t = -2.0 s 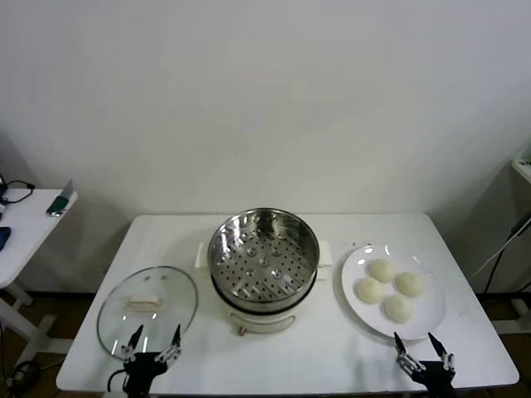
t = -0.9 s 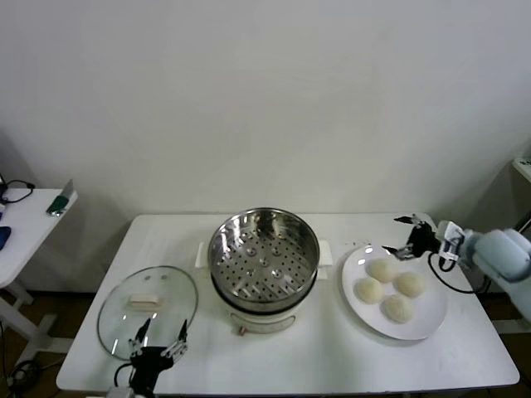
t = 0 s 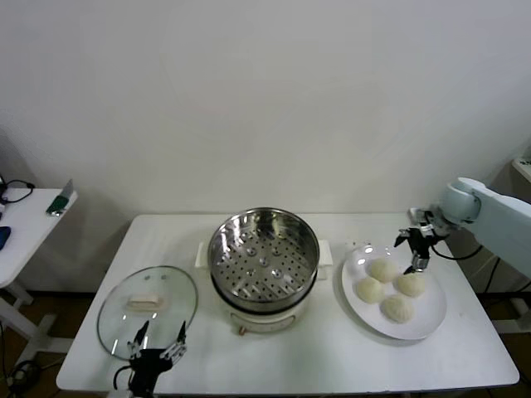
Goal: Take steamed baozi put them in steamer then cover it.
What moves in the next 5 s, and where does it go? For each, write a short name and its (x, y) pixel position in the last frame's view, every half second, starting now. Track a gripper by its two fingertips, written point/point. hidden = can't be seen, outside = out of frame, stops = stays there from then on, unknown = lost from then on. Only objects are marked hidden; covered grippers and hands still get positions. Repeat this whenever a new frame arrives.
white baozi: (382, 269) (382, 269) (381, 269) (380, 265) (347, 245) (305, 223) (275, 216) (267, 229) (264, 235) stops
robot's right gripper: (396, 249)/(404, 276) (384, 256)/(390, 282) (380, 255)/(386, 281) (381, 255)/(385, 276) (371, 231)/(378, 250) (301, 191)/(321, 207) (263, 216)/(288, 222) (258, 229)/(281, 232) (254, 233)/(278, 236) (255, 224)/(285, 231) (325, 212)/(348, 236)

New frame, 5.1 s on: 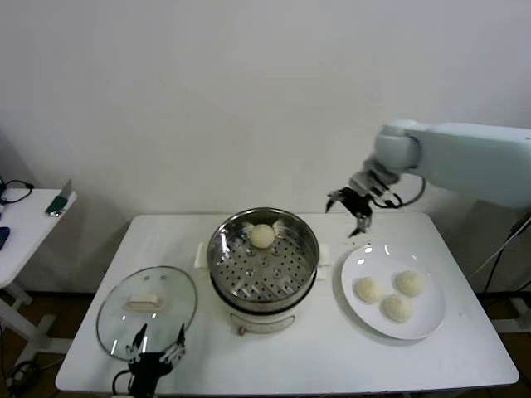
white baozi: (369, 289) (369, 289) (369, 289) (369, 289) (367, 270) (365, 246) (300, 213) (251, 237) (237, 254) (235, 259) (235, 260)
robot's right gripper: (341, 219)/(360, 246) (370, 256)/(379, 286) (374, 272)/(380, 301) (370, 277)/(374, 303) (368, 276)/(372, 299) (362, 230)/(368, 255) (294, 204)/(300, 230) (251, 227)/(256, 253) (239, 243)/(243, 268) (236, 241)/(241, 271) (298, 221)/(307, 251)

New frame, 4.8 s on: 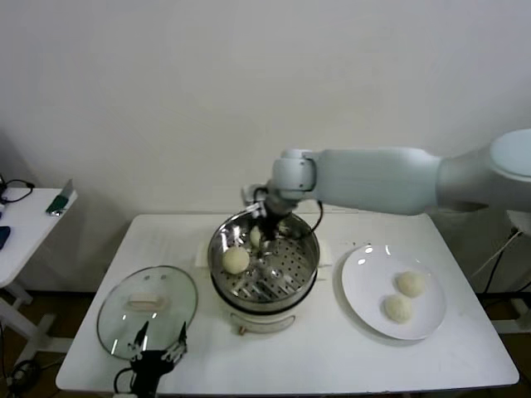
white baozi: (398, 308) (398, 308) (398, 308) (398, 308) (397, 306) (381, 271) (329, 237) (281, 254) (264, 279) (261, 284) (261, 284)
robot's right gripper: (261, 227)/(267, 257) (355, 238)/(367, 269) (393, 276)/(404, 308) (400, 290)/(409, 321) (398, 296)/(406, 321) (384, 270)/(394, 293) (320, 211)/(341, 231) (267, 250)/(295, 260) (253, 278)/(280, 283) (247, 270)/(280, 278) (313, 222)/(340, 242)

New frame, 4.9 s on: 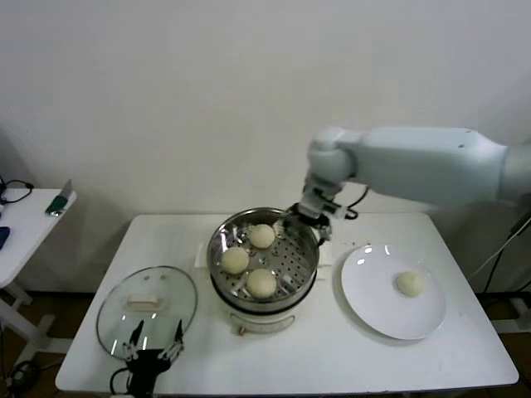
white baozi: (410, 284) (410, 284) (410, 284) (410, 284) (410, 282) (396, 245) (321, 212) (297, 227) (289, 253) (286, 259) (285, 259)
robot's left gripper: (142, 320)/(179, 319) (143, 317)/(180, 316) (142, 321)/(179, 319) (142, 323)/(178, 322) (142, 322)/(179, 321) (146, 320)/(182, 320) (149, 316)/(185, 315) (144, 315)/(181, 314) (145, 315)/(182, 314) (145, 313)/(182, 312) (144, 308)/(181, 308)
robot's right gripper: (292, 230)/(322, 248) (385, 225)/(403, 252) (417, 256)/(429, 284) (414, 267)/(424, 295) (412, 272)/(419, 295) (402, 242)/(408, 265) (324, 190)/(331, 216) (288, 227)/(295, 252) (291, 245)/(298, 270) (288, 235)/(295, 265) (291, 178)/(284, 208)

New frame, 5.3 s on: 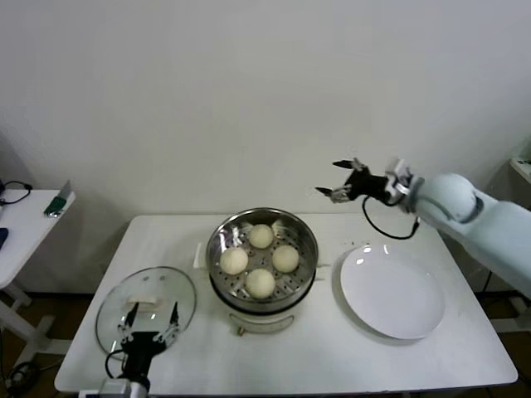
glass lid with white handle: (147, 313) (147, 313) (147, 313) (147, 313) (147, 313) (146, 312) (145, 311) (144, 298) (144, 265) (156, 239) (212, 243)
robot's left gripper: (138, 303)/(175, 302) (129, 294)/(167, 296) (103, 291)/(142, 296) (113, 297)/(136, 310) (127, 296)/(139, 311) (131, 283)/(141, 299) (136, 287)/(140, 294) (130, 284)/(131, 285) (101, 240)/(103, 242) (131, 210)/(133, 212) (196, 213)/(197, 215)
robot's right gripper: (333, 166)/(315, 190) (383, 181)/(356, 199) (412, 281)/(381, 292) (417, 318)/(384, 326) (420, 325)/(385, 331) (421, 330)/(386, 336) (419, 331)/(384, 337) (420, 331)/(385, 337) (420, 329)/(385, 335) (415, 325)/(380, 332) (415, 323)/(380, 330)

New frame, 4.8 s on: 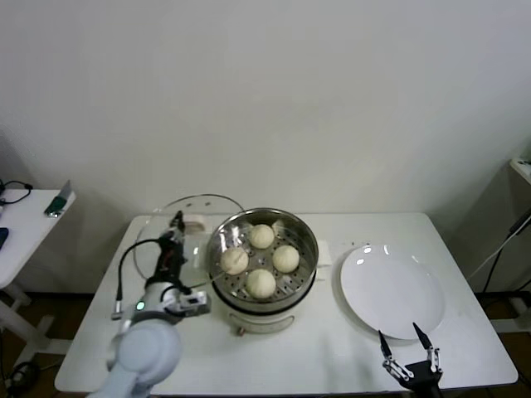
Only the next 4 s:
glass lid with white handle: (190, 241) (244, 245) (266, 250) (265, 254) stops
robot's left gripper: (170, 210)/(172, 213) (226, 214)/(227, 217) (252, 216)/(252, 218) (258, 223)/(258, 226) (254, 224)/(254, 226) (255, 226)/(255, 228) (256, 225)/(258, 237) (240, 225)/(255, 250) (163, 241)/(199, 256)
robot's right gripper: (414, 324)/(379, 330) (417, 321)/(382, 327) (421, 320)/(386, 326) (425, 317)/(389, 323) (427, 318)/(391, 323) (428, 317)/(391, 322) (425, 317)/(389, 322) (432, 316)/(396, 317) (443, 312)/(406, 311)

